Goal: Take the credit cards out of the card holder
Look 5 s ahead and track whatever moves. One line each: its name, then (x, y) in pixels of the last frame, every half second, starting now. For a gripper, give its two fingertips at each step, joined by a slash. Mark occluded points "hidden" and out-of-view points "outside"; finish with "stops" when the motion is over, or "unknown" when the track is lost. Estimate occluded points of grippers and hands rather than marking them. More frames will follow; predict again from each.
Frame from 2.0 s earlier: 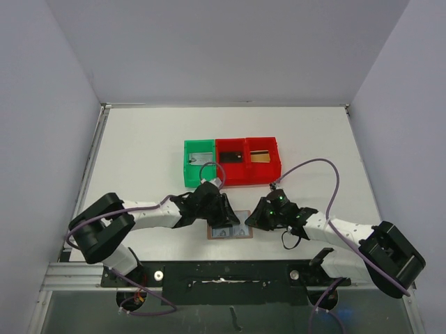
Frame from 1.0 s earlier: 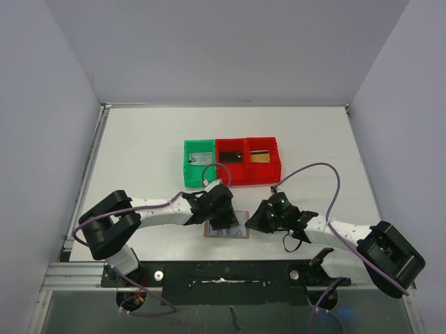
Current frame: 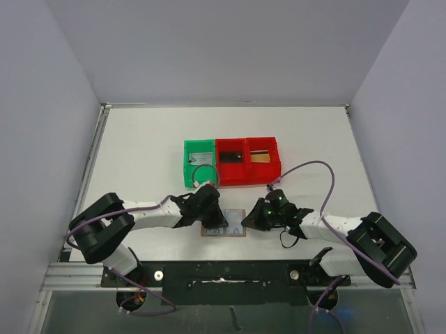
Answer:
silver credit card: (215, 222) (215, 222) (216, 223) (217, 223) (215, 223) (219, 222) (227, 222) stops
robot's left gripper: (228, 224)/(228, 224) (221, 221)/(221, 221) (207, 212)/(210, 211) (208, 219)/(212, 218) (210, 221)/(212, 220) (210, 220)/(210, 220) (210, 221)/(210, 221) (214, 213)/(217, 212) (223, 218)/(223, 218) stops
robot's right gripper: (242, 224)/(242, 224) (241, 224)/(242, 224) (232, 209)/(237, 211) (221, 221)/(225, 222) (220, 223)/(222, 223) (225, 221)/(225, 221) (235, 220)/(235, 220) (236, 221)/(236, 221) (238, 220)/(239, 220) (235, 217)/(237, 219) (231, 217)/(233, 219)

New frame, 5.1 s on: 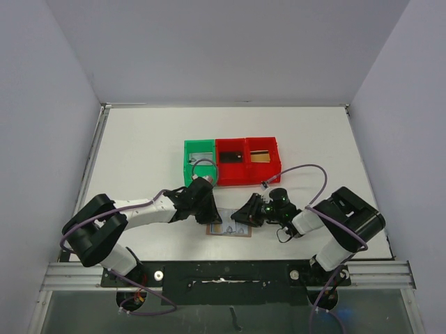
silver credit card: (229, 221) (229, 221) (238, 216) (235, 207) (226, 183) (218, 167) (211, 164) (204, 161) (203, 161) (203, 164) (203, 166)
robot's left gripper: (222, 221)/(222, 221) (222, 221)/(222, 221) (221, 221)/(221, 221) (213, 213)/(217, 212) (160, 190)/(174, 181) (134, 186)/(150, 176) (135, 192)/(151, 183) stops
robot's right gripper: (231, 218)/(232, 219) (230, 219)/(230, 219) (242, 215)/(242, 215) (239, 207)/(239, 207) (232, 189)/(232, 189) (206, 148)/(206, 148) (201, 154)/(201, 154) (200, 152)/(200, 152) (202, 152)/(202, 152) (201, 154)/(201, 154) (202, 160)/(202, 153)

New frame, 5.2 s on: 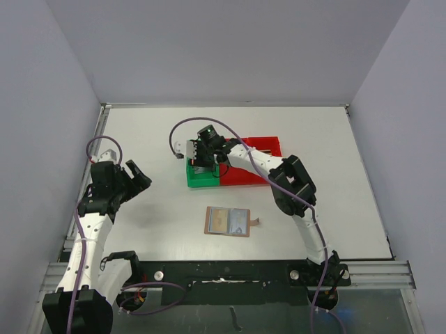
green and red bin set: (234, 162) (234, 162) (234, 162) (235, 162) (235, 161) (241, 157) (244, 156) (247, 155) (251, 154) (251, 158) (249, 163)
silver credit card: (203, 166) (204, 166) hidden hidden hidden hidden hidden hidden hidden hidden (216, 167)
robot's right gripper: (200, 160)/(201, 152) (200, 155)/(201, 155) (196, 172)/(196, 171) (198, 177)/(198, 177) (198, 172)/(199, 172) (205, 164)/(206, 163) (211, 158)/(212, 158) (216, 155)/(217, 154) (220, 153)/(222, 152) (214, 170)/(217, 169) (212, 177)/(215, 176)

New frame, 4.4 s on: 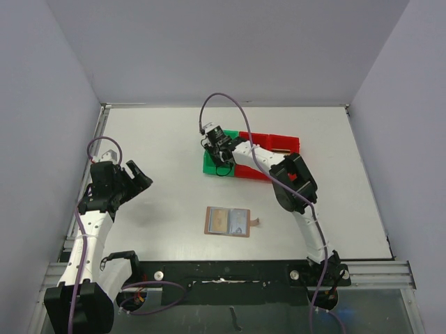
green and red bin set: (252, 156) (249, 161) stops
robot's left gripper: (136, 190)/(151, 181) (136, 190)/(151, 181) (136, 190)/(151, 181) (136, 190)/(151, 181) (136, 190)/(151, 181) (136, 190)/(151, 181) (138, 189)/(153, 180) (186, 197)/(197, 193) (214, 211)/(224, 209) (221, 215)/(230, 214) (228, 217)/(236, 216)
robot's right gripper: (216, 162)/(219, 161) (211, 181)/(213, 179) (215, 172)/(218, 171) (214, 174)/(216, 173) (214, 174)/(216, 173) (213, 170)/(217, 168) (210, 162)/(218, 158) (240, 203)/(249, 204) (239, 212)/(245, 214) (240, 219)/(245, 220) (240, 219)/(243, 220)

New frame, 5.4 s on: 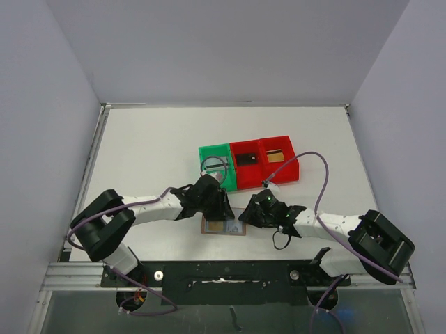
robot's left gripper: (227, 218)/(234, 217) (226, 218)/(230, 217) (229, 219)/(229, 219) (228, 219)/(228, 219) (227, 219)/(227, 219) (225, 219)/(225, 219) (223, 220)/(223, 220) (225, 221)/(225, 220) (221, 221)/(221, 221) stops
robot's right gripper: (240, 219)/(242, 220) (240, 219)/(242, 220) (239, 219)/(241, 220) (240, 219)/(242, 220) (235, 218)/(236, 218) (235, 218)/(236, 218) (235, 218)/(236, 218) (235, 218)/(236, 218) (236, 217)/(237, 218) (236, 216)/(239, 217) (228, 219)/(231, 220)

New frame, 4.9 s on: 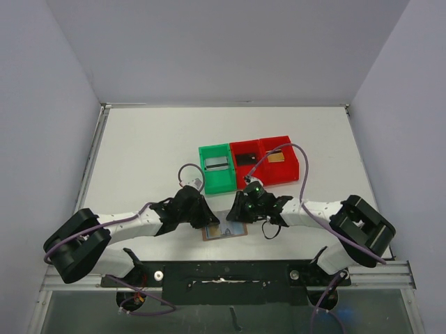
silver credit card: (227, 223) (226, 223) (222, 222) (216, 218) (211, 213) (206, 210) (207, 208) (213, 204) (217, 198) (220, 198) (224, 200)
robot's left gripper: (219, 221)/(219, 221) (222, 224)/(223, 223) (219, 222)/(219, 222) (214, 219)/(214, 219) (209, 215)/(209, 215) (203, 209)/(203, 209) (204, 210)/(204, 210) (211, 204)/(211, 204) (212, 199)/(212, 199) (218, 200)/(218, 200) (221, 202)/(221, 202)
robot's right gripper: (227, 218)/(231, 218) (228, 219)/(231, 220) (231, 218)/(234, 219) (233, 215)/(238, 216) (228, 213)/(234, 214) (217, 218)/(222, 219) (218, 211)/(227, 212) (250, 191)/(262, 194) (255, 182)/(264, 189) (241, 189)/(245, 191) (226, 198)/(229, 198)

